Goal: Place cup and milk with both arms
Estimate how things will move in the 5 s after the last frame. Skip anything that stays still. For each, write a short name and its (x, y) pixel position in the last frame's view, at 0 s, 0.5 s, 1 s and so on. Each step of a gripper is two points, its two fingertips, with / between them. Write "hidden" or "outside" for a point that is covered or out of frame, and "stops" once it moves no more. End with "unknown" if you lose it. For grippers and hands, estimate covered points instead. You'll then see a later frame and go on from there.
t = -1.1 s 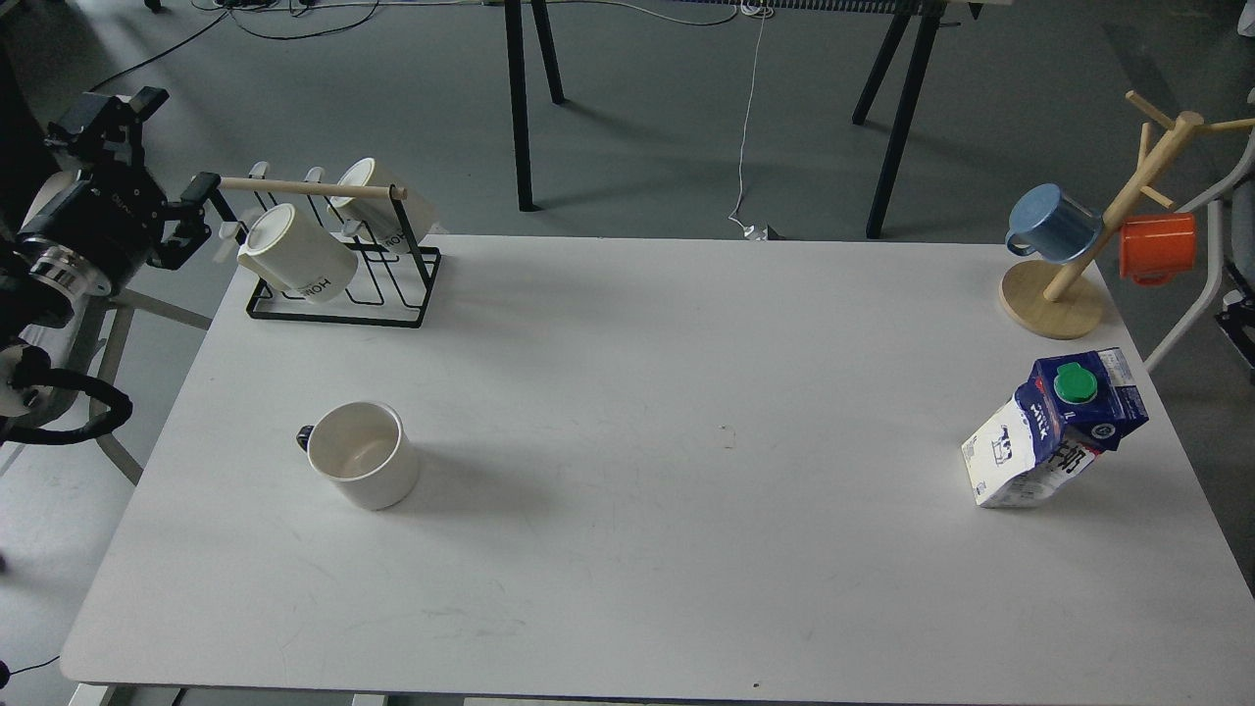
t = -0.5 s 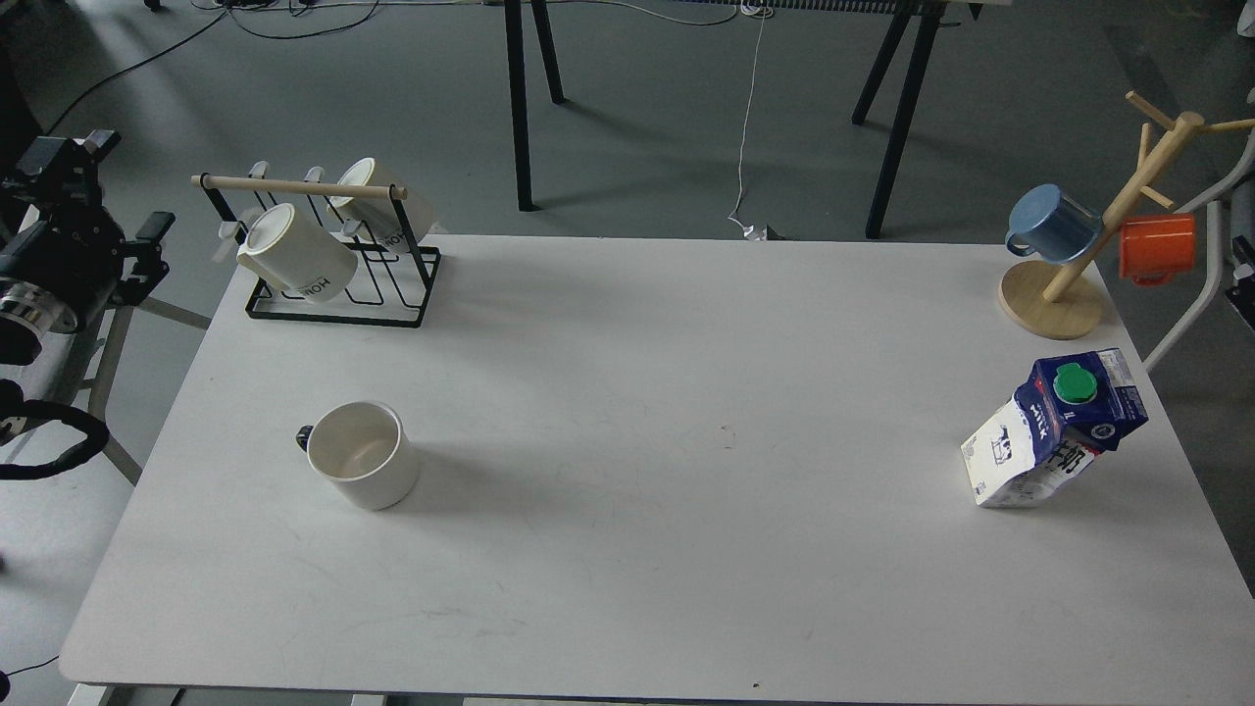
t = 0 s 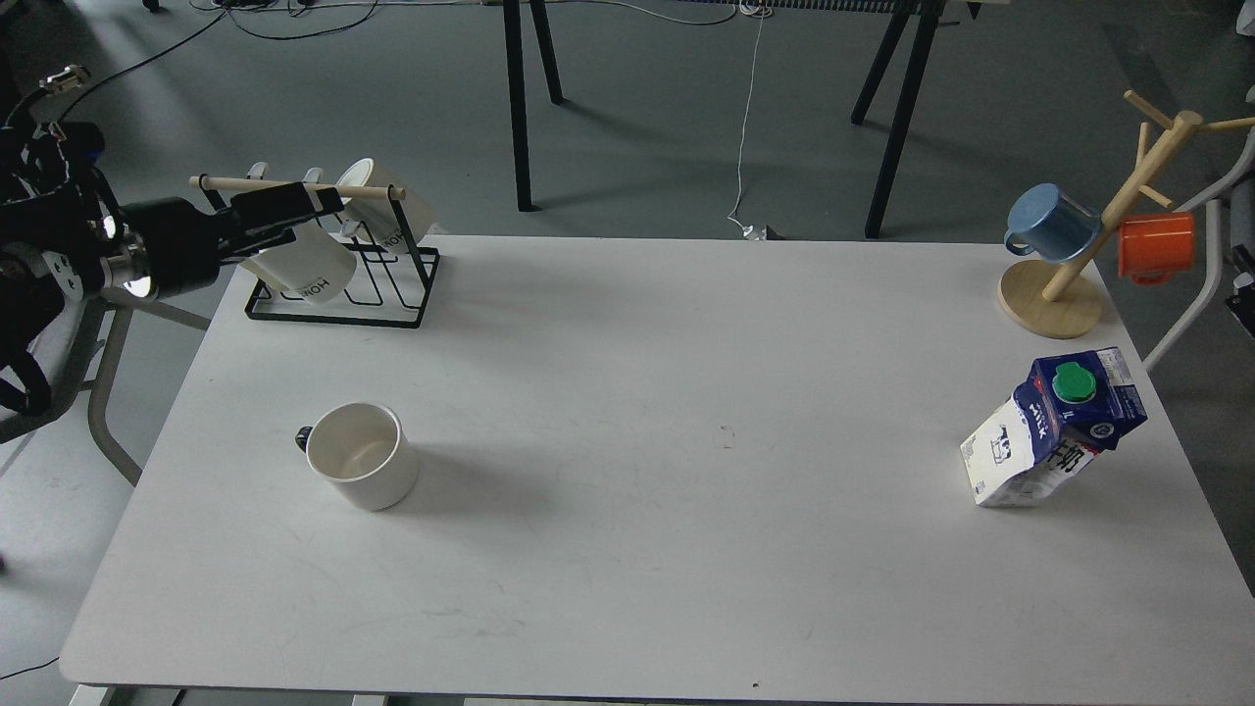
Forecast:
white mug with black handle: (363, 455) (363, 455) (363, 455) (371, 459) (451, 434) (552, 410) (601, 416) (610, 428) stops
robot's left gripper: (351, 251)/(296, 264) (335, 381)/(274, 360) (338, 434)/(278, 412) (352, 428)/(348, 426) (364, 413)/(361, 412) (517, 336)/(514, 336) (590, 393)/(585, 391) (607, 407)/(581, 398) (576, 265)/(555, 303) (410, 97)/(438, 167) (407, 115)/(433, 184)
robot's right gripper: outside/(1240, 253) outside/(1225, 276) outside/(1220, 276) outside/(1222, 285) outside/(1222, 295) outside/(1238, 304) outside/(1249, 305) outside/(1247, 310) outside/(1226, 409) (1203, 536)/(1111, 557) (1116, 489)/(1032, 515)

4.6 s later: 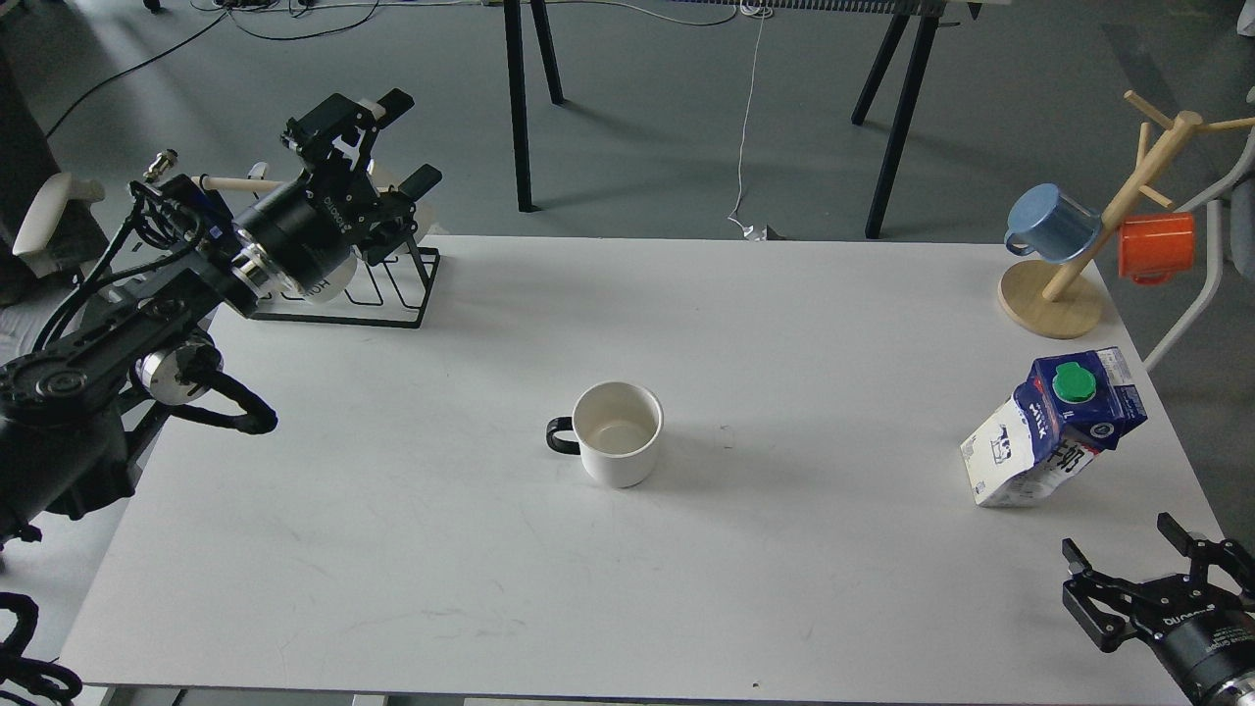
blue and white milk carton: (1051, 429) (1051, 429) (1051, 429) (1043, 417) (938, 387) (777, 356) (755, 390) (732, 405) (716, 420) (722, 434) (737, 445)
robot's left gripper: (412, 106)/(439, 176) (405, 122)/(431, 191) (400, 141)/(426, 210) (402, 154)/(428, 222) (400, 164)/(425, 231) (393, 172)/(418, 239) (391, 175)/(415, 242) (387, 182)/(411, 249) (381, 185)/(405, 252) stops
robot's right gripper: (1158, 522)/(1070, 545) (1113, 468)/(1028, 494) (1106, 428)/(1021, 453) (1054, 408)/(1028, 417) (972, 320)/(948, 330) (782, 353)/(760, 367) (769, 385)/(747, 400) (740, 397)/(718, 413) (726, 405)/(692, 432) (745, 403)/(680, 456) (825, 470)/(760, 526)

